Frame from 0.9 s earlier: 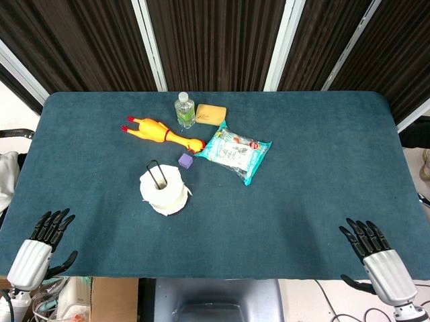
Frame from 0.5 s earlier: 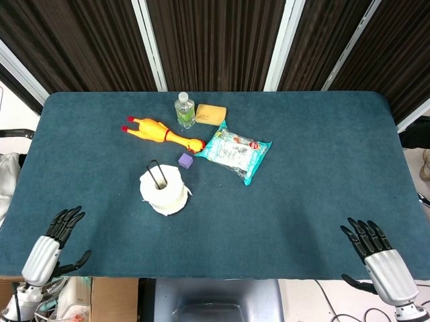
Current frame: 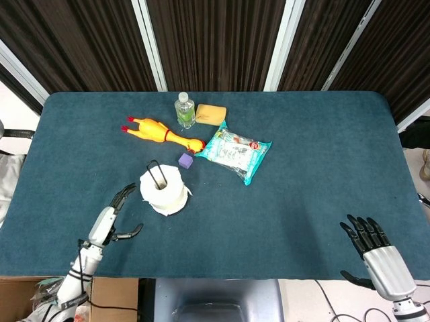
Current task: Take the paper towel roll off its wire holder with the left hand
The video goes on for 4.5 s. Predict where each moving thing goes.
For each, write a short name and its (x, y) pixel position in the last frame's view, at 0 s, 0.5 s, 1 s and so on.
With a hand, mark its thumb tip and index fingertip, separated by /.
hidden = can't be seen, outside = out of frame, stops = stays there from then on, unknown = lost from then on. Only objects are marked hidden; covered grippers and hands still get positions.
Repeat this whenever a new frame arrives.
white paper towel roll: (165, 190) (165, 190) (168, 190) (172, 189) (168, 179) (148, 149) (107, 141) (107, 168) (122, 183) (113, 183)
black wire holder: (165, 190) (166, 190) (168, 189) (172, 188) (175, 185) (177, 180) stops
left robot hand: (142, 225)/(136, 187) (153, 211)/(144, 176) (163, 203)/(151, 170) (169, 200)/(156, 170) (165, 190)/(151, 161) (145, 165)/(124, 129) (107, 158)/(83, 121) (109, 181)/(91, 150) (123, 196)/(109, 166) (109, 198)/(93, 166)

